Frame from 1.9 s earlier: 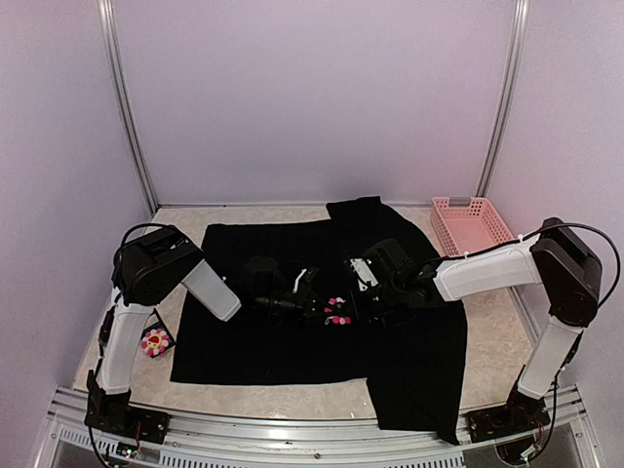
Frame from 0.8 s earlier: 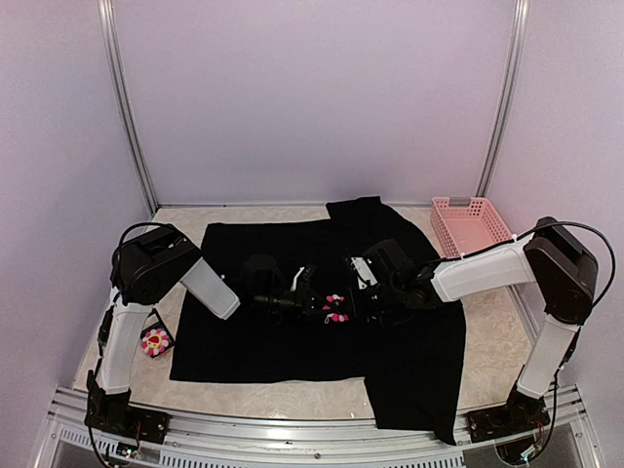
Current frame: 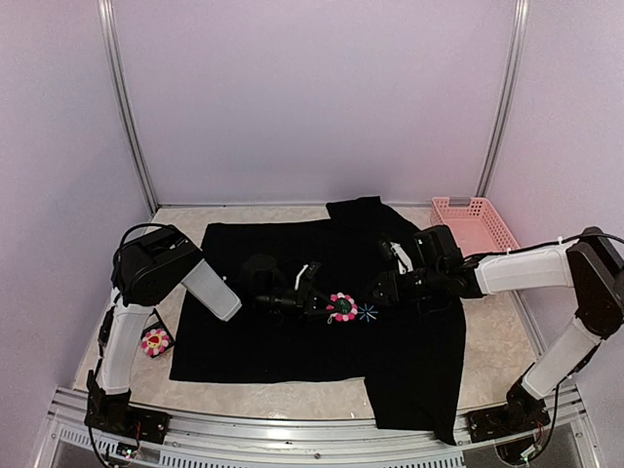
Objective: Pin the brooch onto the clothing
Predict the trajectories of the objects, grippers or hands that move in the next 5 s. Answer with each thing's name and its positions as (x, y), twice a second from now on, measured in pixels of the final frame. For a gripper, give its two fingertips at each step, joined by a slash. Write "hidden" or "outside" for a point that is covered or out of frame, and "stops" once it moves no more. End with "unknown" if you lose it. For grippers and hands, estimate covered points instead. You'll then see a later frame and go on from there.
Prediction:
pink flower brooch: (342, 307) (343, 306) (344, 304) (343, 304) (341, 305) (339, 307) (339, 308) (343, 298) (347, 291) (352, 294) (354, 296)
robot's left gripper: (339, 310)/(339, 309) (341, 309)/(341, 308) (341, 307)/(342, 306) (341, 308)/(342, 307) (339, 309)/(340, 307) (338, 309)/(338, 308) (337, 312)/(338, 311) (340, 307)/(340, 306) (346, 294)/(346, 294) (353, 297)/(353, 297) (353, 299)/(353, 299)
robot's right gripper: (362, 295)/(373, 295) (353, 305)/(359, 305) (350, 305)/(354, 305) (347, 305)/(350, 306) (344, 305)/(346, 307) (343, 306)/(345, 307) (341, 308)/(342, 308) (343, 305)/(349, 306) (356, 293)/(361, 286) (356, 292)/(358, 286) (356, 295)/(357, 291)

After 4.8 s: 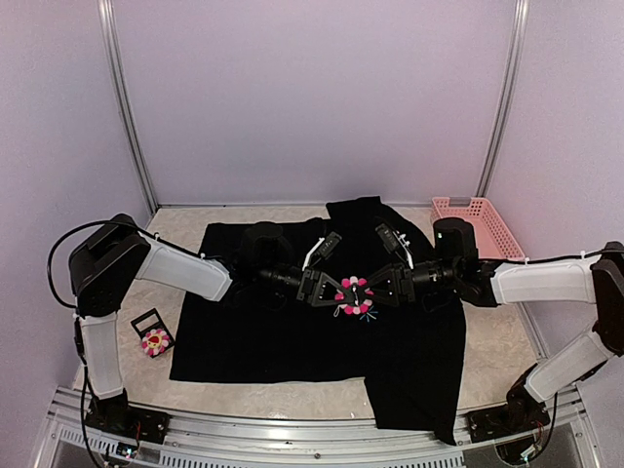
robot's right gripper: (357, 293)/(358, 288) (355, 296)/(357, 293) (355, 297)/(356, 296) (353, 301)/(354, 300) (351, 302)/(354, 301) (349, 303)/(355, 299) (359, 302)/(363, 296) (362, 295)/(363, 292) (359, 296)/(359, 294) (354, 298)/(355, 295) (347, 304)/(347, 302)

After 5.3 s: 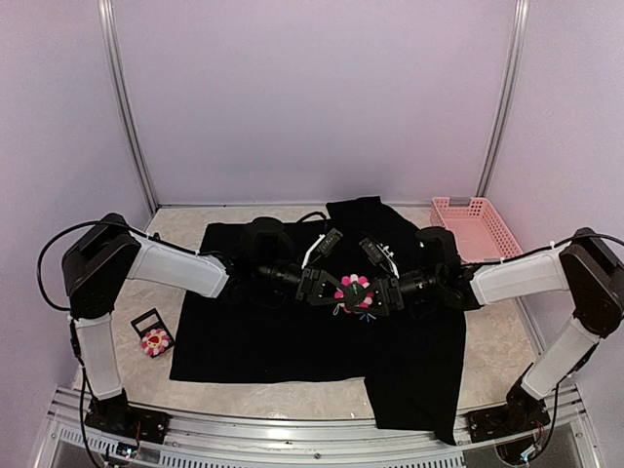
robot's right gripper: (347, 306)/(347, 302) (360, 292)/(360, 289) (358, 293)/(358, 291) (354, 296)/(355, 294) (351, 299)/(351, 297) (356, 294)/(356, 291) (358, 292)/(358, 291) (356, 294)/(356, 293) (354, 295)/(354, 295) (353, 296)/(353, 295) (347, 294)/(350, 293)

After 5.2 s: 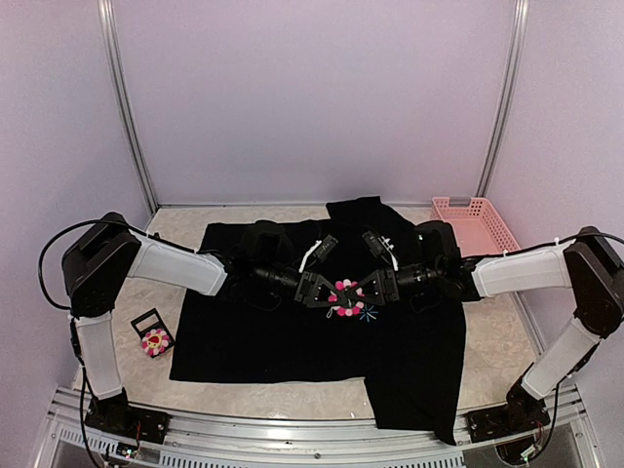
robot's left gripper: (346, 301)/(347, 301) (352, 299)/(353, 299) (353, 299)/(353, 299) (352, 299)/(352, 299) (349, 300)/(349, 301) (347, 298)/(349, 299) (345, 289)/(348, 291) (344, 286)/(346, 287) (343, 288)/(345, 289) stops

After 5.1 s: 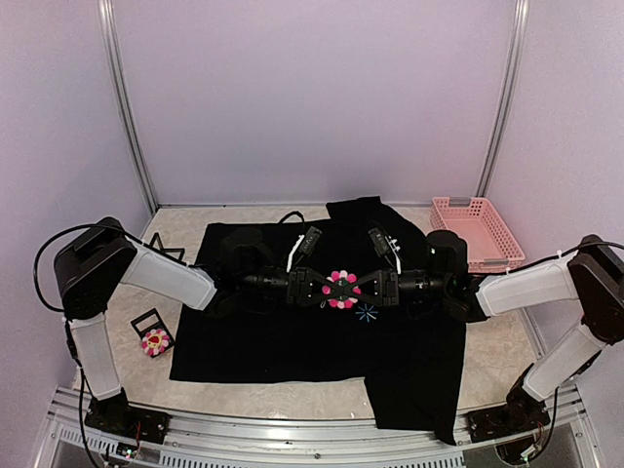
pink flower brooch: (341, 290) (341, 290) (341, 290) (342, 290) (344, 290) (346, 291) (347, 289) (340, 275) (318, 262) (286, 253) (272, 251)
robot's left gripper: (342, 291)/(342, 292) (342, 290)/(343, 292) (341, 290)/(343, 292) (341, 291)/(341, 292) (339, 287)/(340, 288) (341, 289)/(341, 290) (343, 290)/(343, 291) (338, 276)/(339, 277) (314, 259)/(315, 260) (275, 238)/(275, 239) (262, 249)/(263, 251)
robot's right gripper: (344, 291)/(344, 290) (345, 289)/(345, 289) (345, 290)/(345, 289) (346, 290)/(346, 289) (349, 289)/(349, 289) (350, 294)/(348, 287) (355, 295)/(351, 285) (353, 302)/(353, 291) (358, 281)/(359, 264) (294, 315)/(294, 280) (275, 291)/(279, 261)

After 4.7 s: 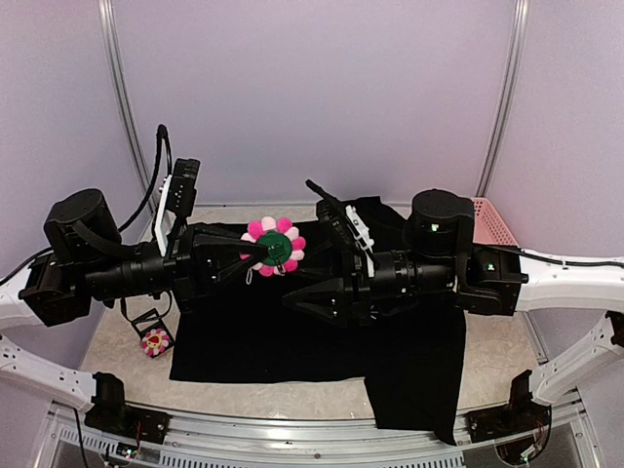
robot's left gripper: (265, 245)/(266, 247) (263, 252)/(264, 254) (268, 256)/(268, 258) (264, 262)/(264, 264) (274, 255)/(275, 256) (271, 245)/(271, 247) (271, 247)/(272, 248) (270, 249)/(271, 250) stops
robot's right gripper: (284, 302)/(287, 271) (273, 287)/(277, 254) (270, 279)/(277, 252) (327, 272)/(335, 253) (316, 229)/(323, 202) (286, 256)/(286, 237) (274, 258)/(274, 240) (276, 255)/(276, 242) (277, 257)/(276, 247) (273, 259)/(272, 252) (273, 254)/(273, 253)

